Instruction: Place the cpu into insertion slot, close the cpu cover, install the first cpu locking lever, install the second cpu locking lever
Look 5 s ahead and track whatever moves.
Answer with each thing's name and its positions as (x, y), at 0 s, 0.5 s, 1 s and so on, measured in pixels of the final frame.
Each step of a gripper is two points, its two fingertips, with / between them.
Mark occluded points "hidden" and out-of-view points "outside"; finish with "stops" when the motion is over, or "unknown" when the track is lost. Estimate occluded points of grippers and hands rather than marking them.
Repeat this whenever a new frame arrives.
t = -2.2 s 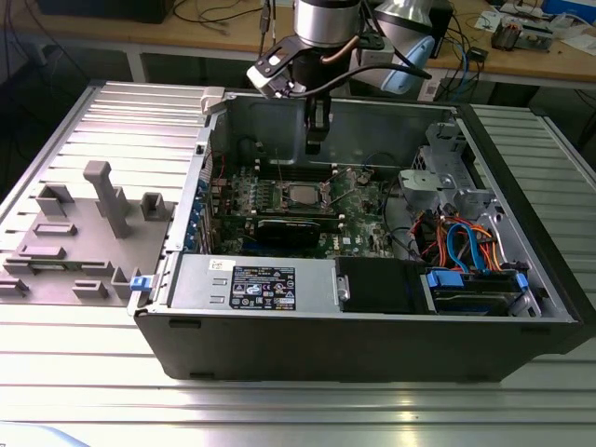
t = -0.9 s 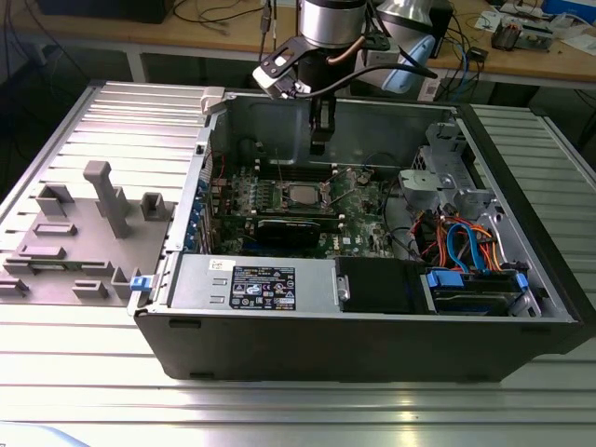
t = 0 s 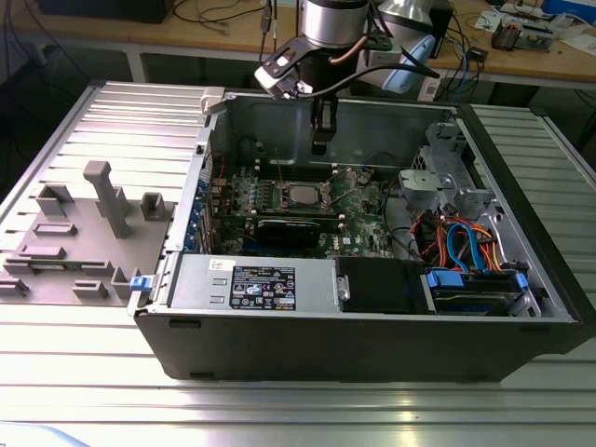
gripper: (318, 153)/(318, 153) (319, 153)/(319, 153) (320, 153)/(320, 153) (321, 153)/(321, 153) (322, 153)/(322, 153) (322, 153)/(322, 153) (324, 153)/(324, 153) (328, 154)/(328, 154) stops

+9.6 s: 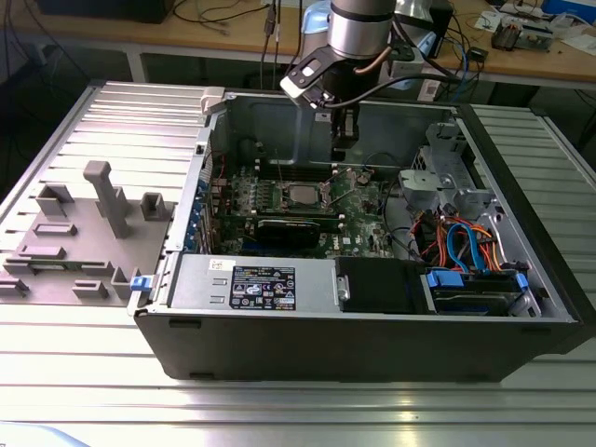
gripper: (337, 159)/(337, 158) (338, 159)/(337, 158) (340, 159)/(340, 159) (342, 159)/(342, 159) (345, 159)/(345, 159) (353, 161)/(353, 161) (358, 166)/(358, 166) (368, 172)/(368, 172) (368, 177)/(368, 177) (365, 181)/(365, 180) (361, 181)/(361, 180)

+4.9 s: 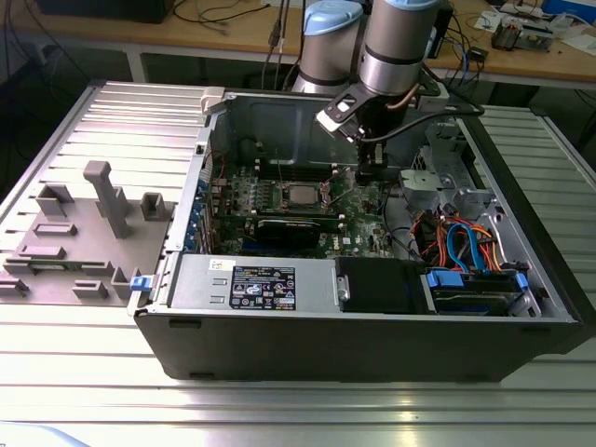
gripper: (362, 181)/(362, 180) (357, 180)/(357, 180) (355, 180)/(355, 180) (353, 179)/(353, 178) (353, 179)/(353, 178) (352, 179)/(352, 178) (349, 178)/(349, 178) stops

